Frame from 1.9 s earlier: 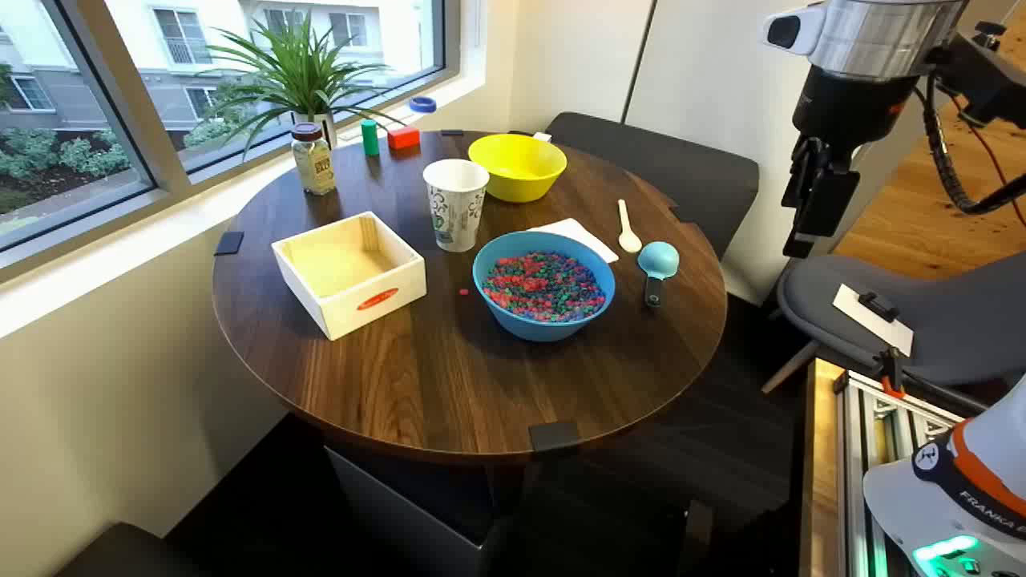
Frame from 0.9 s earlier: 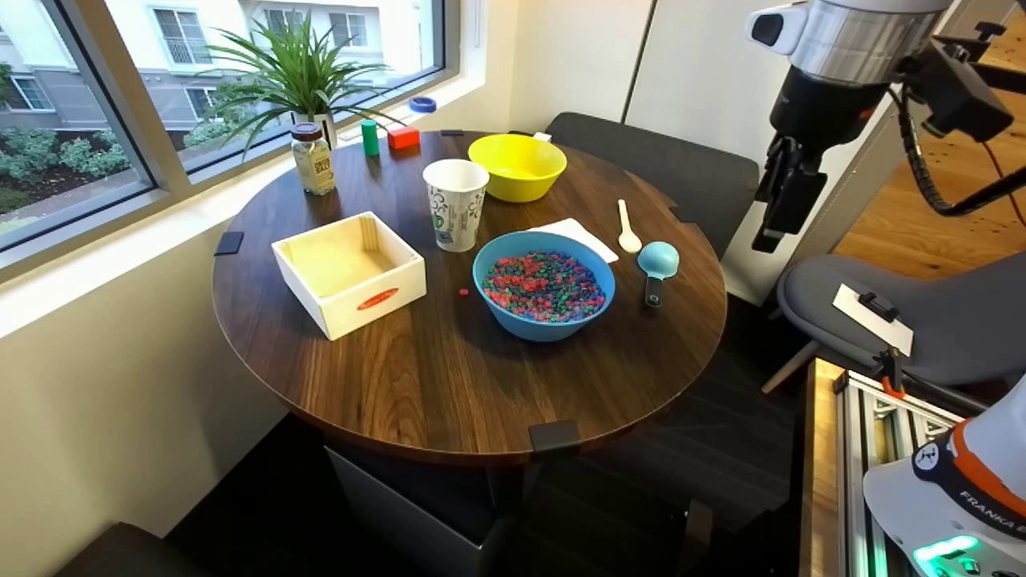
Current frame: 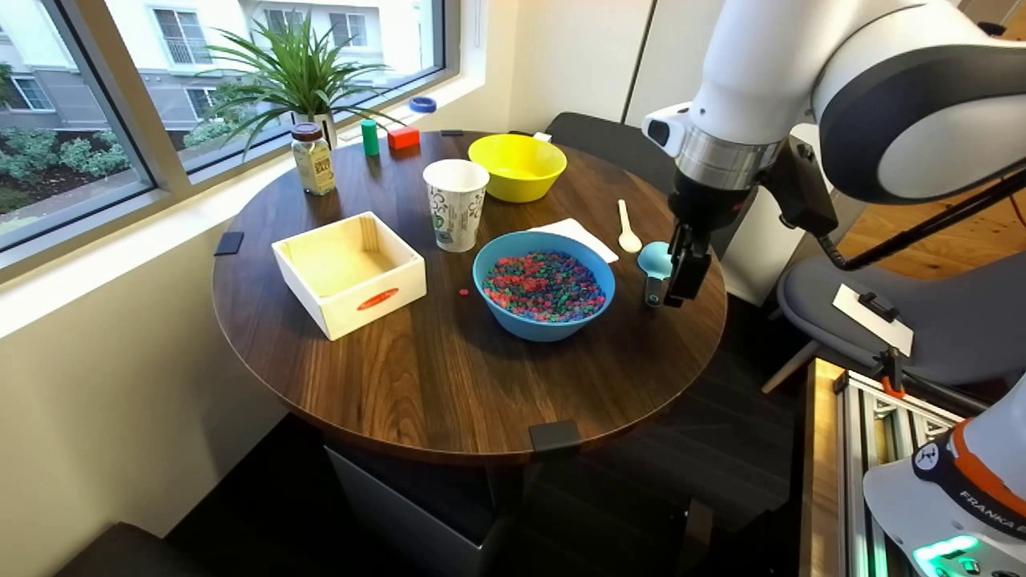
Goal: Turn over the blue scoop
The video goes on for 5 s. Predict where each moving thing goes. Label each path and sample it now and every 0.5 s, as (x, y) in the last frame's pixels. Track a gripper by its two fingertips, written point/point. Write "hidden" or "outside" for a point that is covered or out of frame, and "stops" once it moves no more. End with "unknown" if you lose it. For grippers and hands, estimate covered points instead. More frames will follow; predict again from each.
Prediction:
gripper: (674, 254)/(671, 301) (669, 260)/(669, 310) (666, 258)/(665, 310) (665, 255)/(663, 307) (665, 252)/(662, 305) (664, 253)/(661, 302) (659, 263)/(657, 291) (657, 254)/(654, 294) (648, 243)/(642, 294) (636, 245)/(628, 296) (628, 263)/(624, 292)

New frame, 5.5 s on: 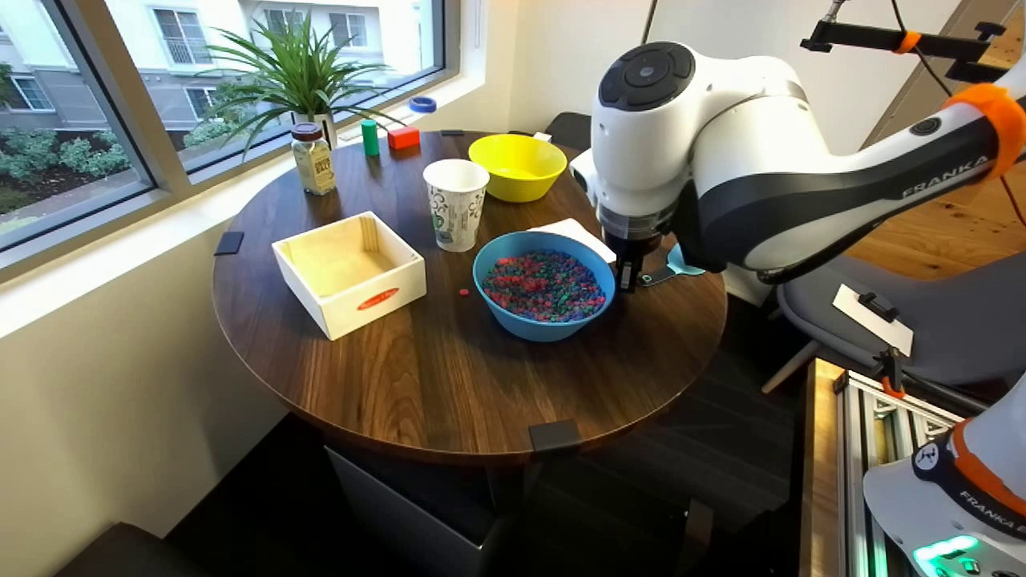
gripper: (628, 272)/(628, 276) (633, 257)/(629, 277) (655, 244)/(643, 292) (666, 242)/(651, 294) (664, 235)/(648, 287) (663, 235)/(647, 283) (661, 245)/(650, 278) (660, 244)/(650, 275) (661, 232)/(649, 273) (656, 234)/(647, 267) (649, 245)/(646, 257)

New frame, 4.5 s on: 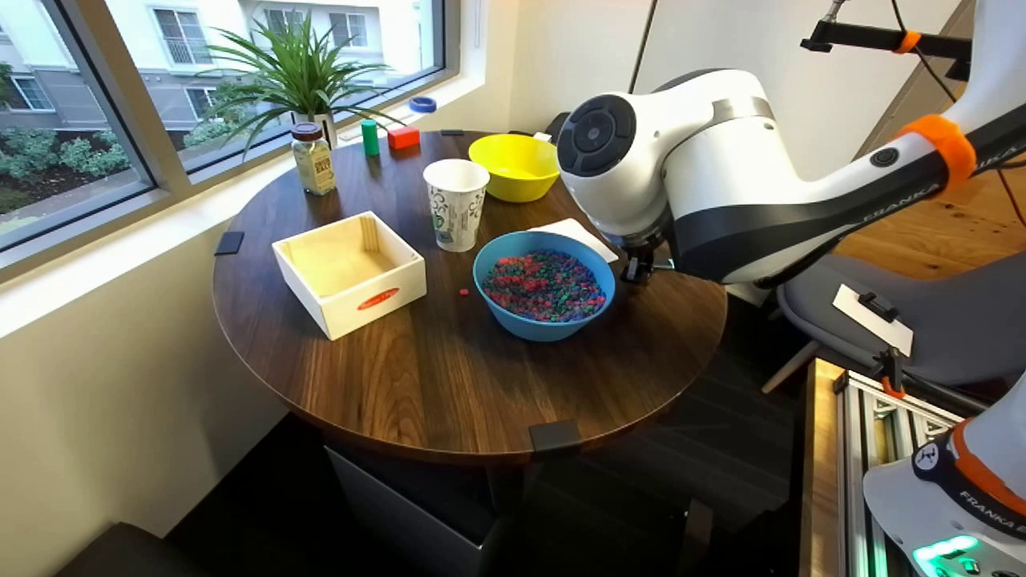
gripper: (656, 233)/(647, 267) (650, 244)/(646, 258) (646, 246)/(645, 250) (636, 243)/(635, 247) (632, 242)/(630, 246) (640, 248)/(639, 252) (642, 251)/(642, 254) (646, 249)/(645, 251) (650, 240)/(646, 253) (675, 227)/(670, 255) (701, 220)/(695, 251)

